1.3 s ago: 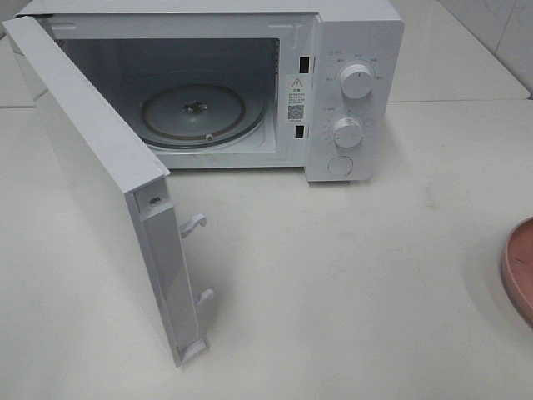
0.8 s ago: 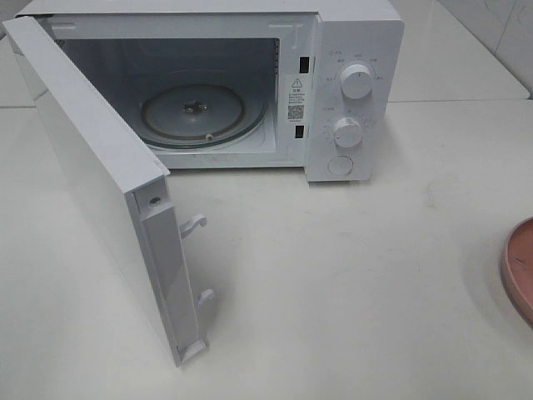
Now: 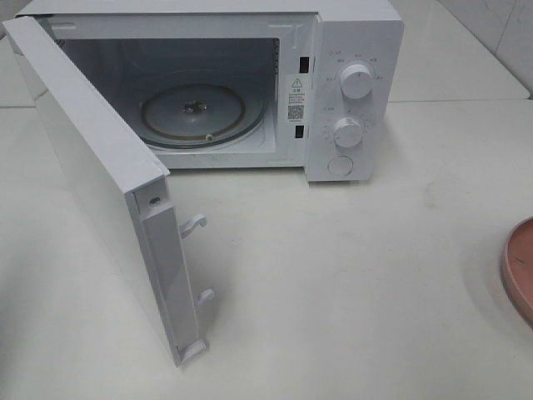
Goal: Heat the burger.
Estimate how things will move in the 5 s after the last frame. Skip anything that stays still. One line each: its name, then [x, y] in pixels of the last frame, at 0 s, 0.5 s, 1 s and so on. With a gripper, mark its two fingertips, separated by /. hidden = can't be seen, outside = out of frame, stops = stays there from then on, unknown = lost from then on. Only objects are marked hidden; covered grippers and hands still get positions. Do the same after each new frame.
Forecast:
white microwave door: [113, 180] [113, 180] [113, 180] [133, 163] [153, 147] [169, 131] [170, 119] [172, 107] [172, 100] stops
black robot gripper: outside outside outside outside outside [186, 164]/[159, 131] [231, 144]/[201, 118] [275, 124]/[243, 105] [302, 111]/[268, 96] [298, 151]/[265, 129] [291, 237]/[273, 204]

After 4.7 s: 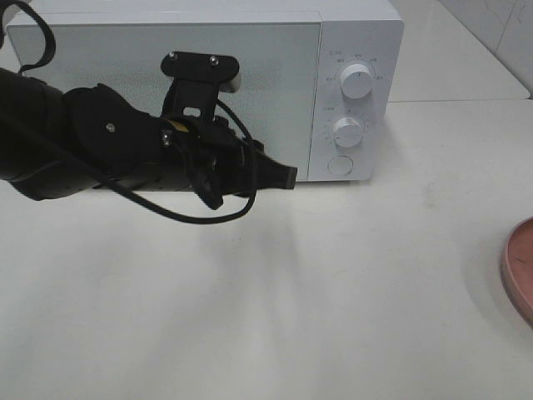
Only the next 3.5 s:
black robot gripper: [295, 178]/[262, 152] [288, 276]/[281, 239] [157, 245]/[140, 185] outside outside outside outside outside

